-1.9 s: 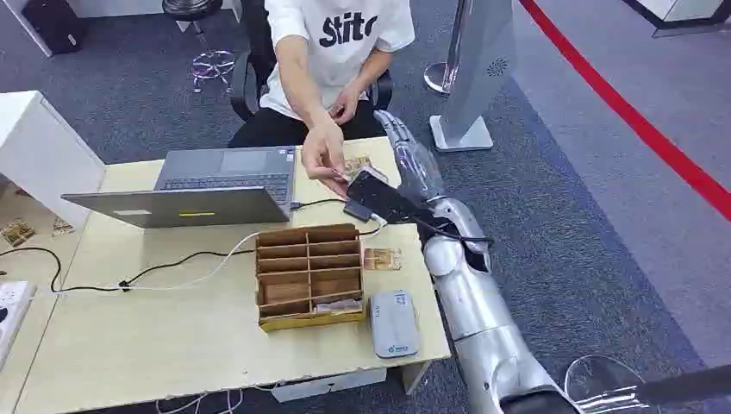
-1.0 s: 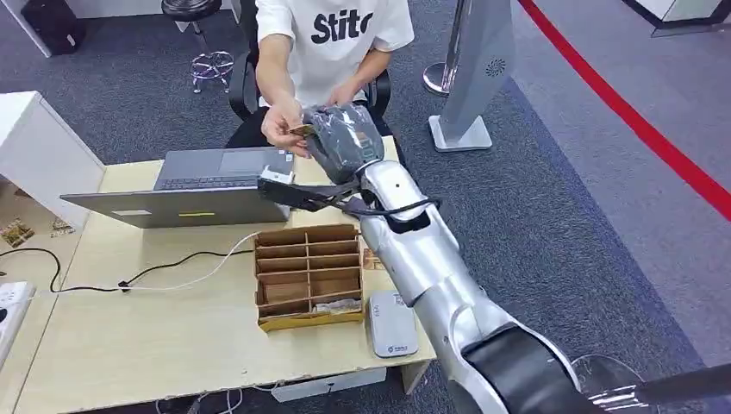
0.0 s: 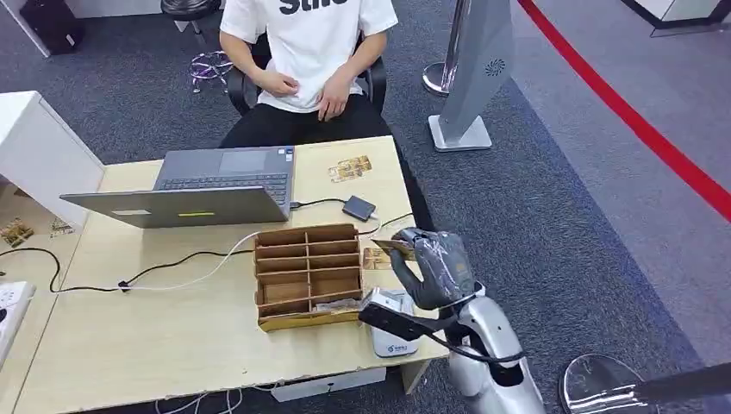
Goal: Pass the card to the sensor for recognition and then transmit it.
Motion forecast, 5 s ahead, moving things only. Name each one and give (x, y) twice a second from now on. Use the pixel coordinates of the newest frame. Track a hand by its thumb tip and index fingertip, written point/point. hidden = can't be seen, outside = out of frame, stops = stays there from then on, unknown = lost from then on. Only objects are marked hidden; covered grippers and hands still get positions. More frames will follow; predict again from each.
gold card: (394, 248) (385, 274) (389, 297) (395, 262) (267, 186) (243, 149) hidden hidden hidden hidden hidden
gold printed card: (382, 258) (382, 258) (382, 258) (382, 258) hidden hidden hidden hidden (382, 258) (389, 255) (402, 251)
robot hand: (394, 253)/(393, 237) (386, 280)/(383, 263) (387, 302)/(379, 293) (397, 269)/(395, 255) (270, 194)/(264, 173) (247, 159)/(234, 141) (252, 168)/(235, 132) (264, 208)/(244, 154) (285, 295)/(267, 221) (301, 329)/(282, 257) (312, 325)/(290, 273)
human hand on the left: (298, 84)/(294, 94) (297, 96)/(297, 105) (295, 95)/(295, 104) (296, 96)/(295, 105) (318, 74)/(312, 82) (243, 135)/(234, 160) (268, 131)/(254, 149) (297, 122)/(284, 137) (333, 109)/(330, 125) (359, 135)/(361, 152) (378, 189)/(381, 205)
human hand on the right: (319, 104)/(319, 119) (335, 117)/(342, 134) (329, 116)/(335, 133) (329, 116)/(335, 134) (328, 119)/(335, 135) (329, 120)/(335, 136) (328, 116)/(333, 133) (330, 110)/(334, 131) (340, 103)/(339, 128) (350, 104)/(351, 128) (360, 109)/(366, 130)

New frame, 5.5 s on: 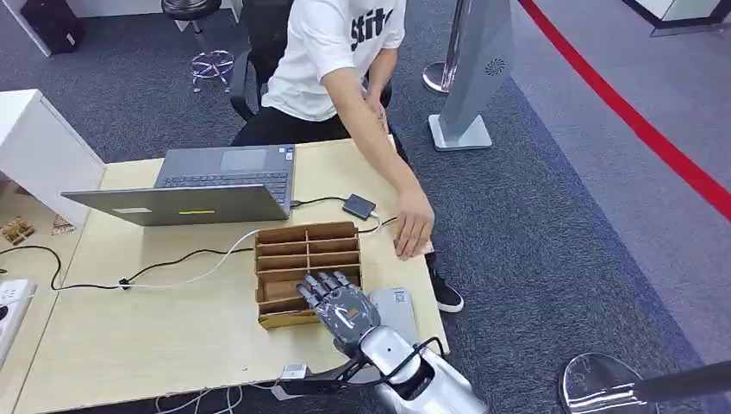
gold printed cards: hidden hidden (360, 121) (335, 114) (334, 117) (339, 119) (342, 121) (344, 120) (339, 115) stops
gold printed card: (415, 246) (397, 184) (360, 113) (335, 113) (334, 117) (339, 119) (342, 121) (344, 120) (339, 115) stops
robot hand: (323, 323)/(298, 287) (320, 315)/(301, 280) (317, 306)/(312, 277) (320, 305)/(321, 286) (323, 314)/(323, 290) (325, 289)/(321, 270) (276, 197)/(268, 174) (253, 150)/(239, 110) (267, 164)/(251, 98) (418, 239)/(423, 169) (534, 278)/(529, 235)
human hand on the left: (396, 239)/(400, 255) (387, 178)/(390, 191) (361, 101)/(359, 115) (327, 108)/(327, 120) (330, 109)/(329, 122) (319, 103)/(313, 119) (281, 153)/(278, 182) (263, 123)/(266, 141) (330, 111)/(326, 125) (332, 114)/(329, 128) (335, 142)/(336, 157)
human hand on the right: (370, 113)/(380, 132) (372, 112)/(370, 133) (375, 107)/(361, 133) (335, 105)/(331, 130) (336, 110)/(332, 133) (348, 114)/(334, 135) (349, 114)/(333, 132) (345, 111)/(333, 132) (340, 110)/(330, 127) (335, 111)/(331, 132) (338, 114)/(334, 135)

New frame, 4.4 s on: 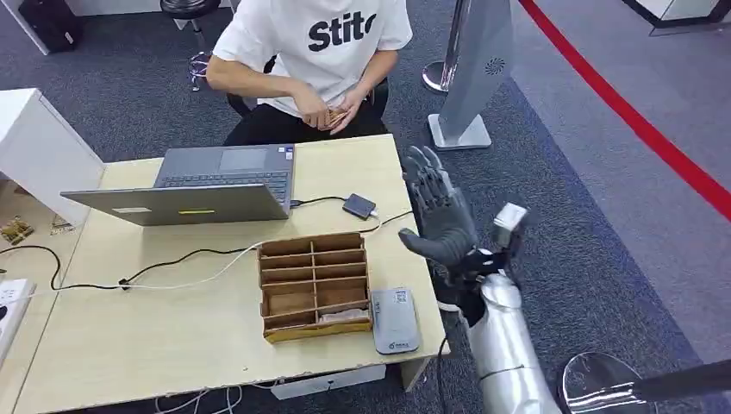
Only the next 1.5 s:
brown divided organizer box: (314, 287) (314, 287) (311, 281) (308, 272)
robot hand: (401, 233)/(407, 161) (532, 272)/(527, 217) (547, 319)/(544, 351) outside
human hand on the left: (331, 112)/(327, 126) (337, 129)/(340, 145) (323, 222)/(308, 236) (321, 218)/(308, 228)

